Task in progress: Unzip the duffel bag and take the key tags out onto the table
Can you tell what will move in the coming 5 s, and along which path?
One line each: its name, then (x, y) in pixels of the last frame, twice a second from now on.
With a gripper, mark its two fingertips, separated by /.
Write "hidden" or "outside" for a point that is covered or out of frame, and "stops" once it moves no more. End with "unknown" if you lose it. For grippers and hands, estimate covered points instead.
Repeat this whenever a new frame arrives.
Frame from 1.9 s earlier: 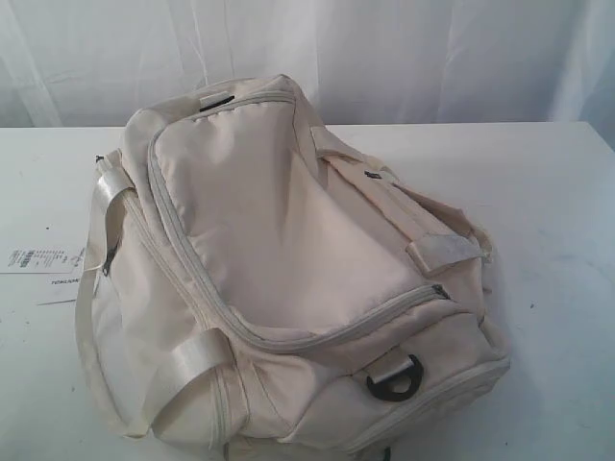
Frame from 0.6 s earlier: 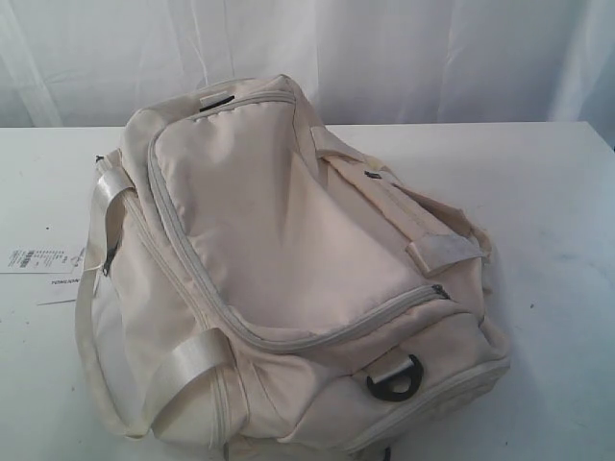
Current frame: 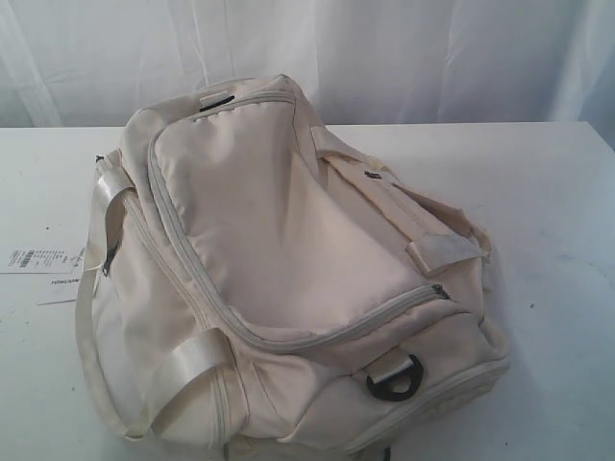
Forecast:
robot's left gripper: outside (28, 142)/(31, 142) (93, 210)/(94, 211) (129, 232)/(130, 234) (220, 268)/(222, 270) (262, 262)/(264, 263) (272, 241)/(274, 242) (271, 241)/(273, 242) (268, 251)/(270, 253) (268, 252)/(270, 254) (287, 235)/(289, 236)
robot's right gripper: outside (579, 250)/(579, 250) (456, 217)/(456, 217) (449, 242)/(465, 248) (441, 236)/(497, 268) (402, 240)/(440, 281) (415, 257)/(432, 275) (444, 215)/(477, 258) (435, 215)/(458, 252) (433, 183)/(433, 185) (445, 124)/(446, 125)

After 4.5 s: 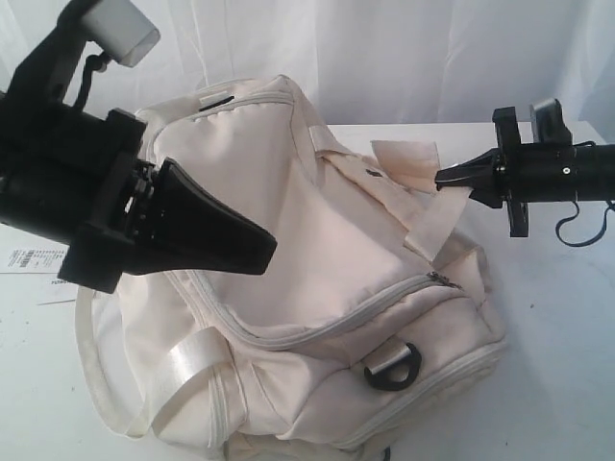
robot's left gripper: (268, 252)/(270, 254) (287, 235)/(289, 236) (441, 213)/(475, 265) (492, 201)/(533, 253) (464, 204)/(492, 260) (396, 211)/(430, 259) (428, 197)/(445, 217) (421, 191)/(441, 210) (411, 171)/(453, 210) (371, 158)/(375, 162) (385, 2)/(390, 5)
robot's right gripper: (433, 183)/(433, 185) (445, 124)/(446, 125) (456, 93)/(457, 95) (456, 93)/(457, 95) (456, 95)/(457, 96) (456, 97)/(457, 98) (456, 97)/(457, 98) (456, 97)/(457, 98) (451, 90)/(463, 122) (471, 127)/(495, 156) (476, 189)/(509, 215)

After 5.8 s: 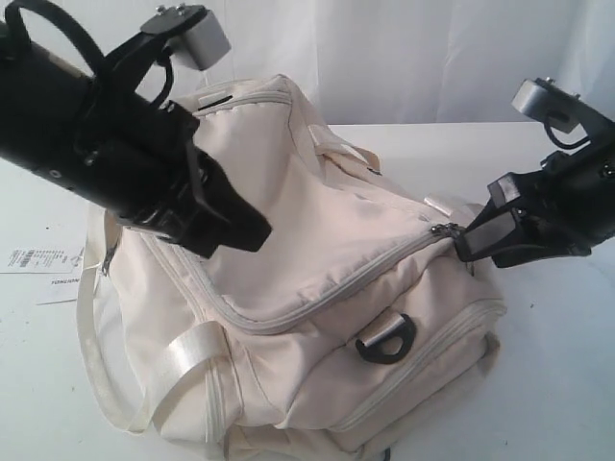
robot's left gripper: (265, 233)/(268, 235) (234, 255)/(237, 256) stops
robot's right gripper: (452, 255)/(487, 262) (464, 251)/(478, 253) (469, 237)/(469, 237) (459, 256)/(476, 238) (457, 242)/(471, 222) (432, 196)/(432, 196) (416, 202)/(452, 215) (402, 216)/(434, 234) (419, 219)/(421, 220) (415, 208)/(416, 208) (408, 197)/(408, 198)

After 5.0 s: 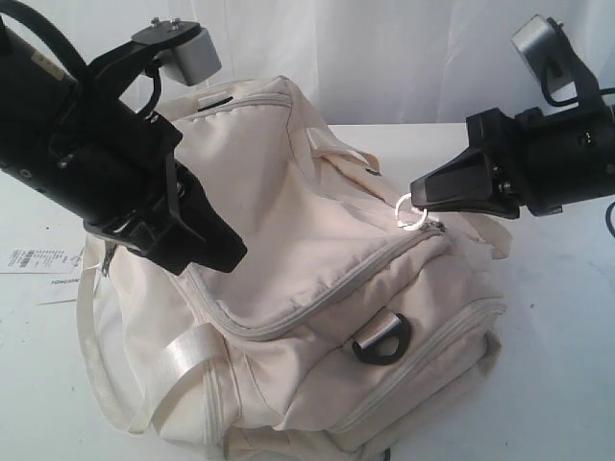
robot's left gripper: (236, 254)/(238, 257) (236, 254)/(238, 257) (219, 235)/(222, 237) (136, 216)/(139, 218) (121, 239)/(125, 242) (176, 346)/(180, 348) (212, 340)/(247, 349) (213, 382)/(249, 394) (233, 371)/(269, 380) (257, 373)/(272, 376) (263, 399)/(272, 403)
robot's right gripper: (408, 197)/(408, 198) (362, 265)/(363, 266) (291, 305)/(292, 305) (230, 342)/(231, 341) (180, 393)/(240, 366) (279, 268)/(335, 247) (288, 252)/(344, 232) (291, 254)/(347, 232) (294, 254)/(349, 232) (294, 253)/(350, 231) (311, 276)/(353, 231)

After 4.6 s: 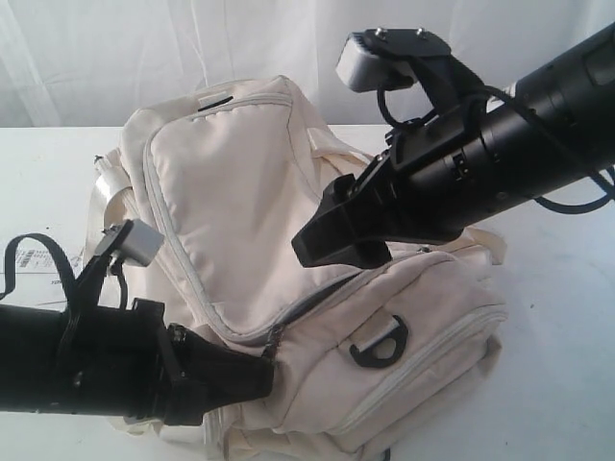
cream duffel bag: (287, 272) (287, 272) (287, 272) (288, 272) (289, 273) (289, 273) (290, 273) (290, 273) (296, 278) (301, 282) (319, 290)
robot's left gripper: (261, 377)/(274, 380) (263, 400)/(271, 404) (259, 368)/(264, 371) (235, 344)/(241, 347) (229, 347)/(234, 350) (201, 316)/(207, 318) (176, 272)/(183, 274) (192, 249)/(198, 251) (187, 239)/(194, 242) (144, 212)/(150, 214) (135, 206)/(141, 208)
robot's right gripper: (295, 254)/(350, 231) (316, 291)/(351, 237) (305, 313)/(305, 228) (297, 344)/(287, 270) (310, 311)/(310, 305) (349, 340)/(348, 333) (349, 340)/(349, 333) (270, 335)/(286, 268) (242, 347)/(264, 298) (307, 376)/(308, 373) (392, 369)/(393, 365)

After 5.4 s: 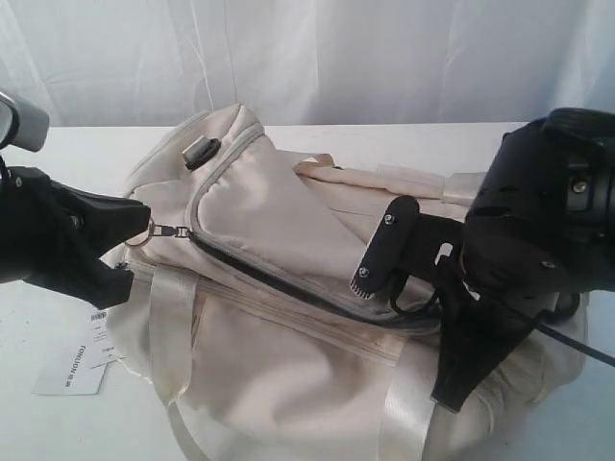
robot's left gripper: (138, 208)/(144, 211) (148, 219)/(154, 222) (151, 225)/(156, 228) (146, 222)/(151, 225) (128, 218)/(133, 221) (162, 182)/(167, 185) (141, 155)/(146, 158) (180, 123)/(185, 126) (212, 113)/(216, 116) (235, 93)/(239, 95) (248, 89)/(251, 91)
robot's right gripper: (476, 334)/(478, 330) (429, 340)/(452, 292) (255, 286)/(294, 222) (186, 288)/(223, 230) (204, 270)/(208, 265) (208, 285)/(212, 280) (208, 281)/(211, 276) (213, 281)/(217, 276) stops

